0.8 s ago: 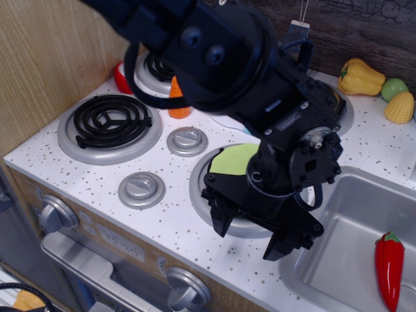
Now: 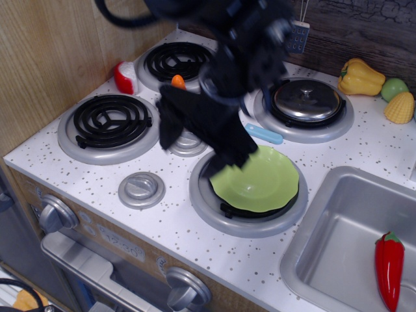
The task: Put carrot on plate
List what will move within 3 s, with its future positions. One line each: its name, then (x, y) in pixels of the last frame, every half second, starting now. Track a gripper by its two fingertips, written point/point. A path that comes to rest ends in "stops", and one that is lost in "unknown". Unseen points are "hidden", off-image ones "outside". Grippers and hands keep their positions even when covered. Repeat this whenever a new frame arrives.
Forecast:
orange toy carrot: (179, 99) (179, 99) (179, 99) (181, 96) (184, 93) (204, 117) (236, 159)
black robot gripper: (164, 148)/(207, 176) (164, 122)/(200, 147) (164, 96)/(193, 117) (166, 88)/(191, 107) (169, 94)/(191, 110) (188, 121)/(211, 139) (218, 163)/(244, 184)

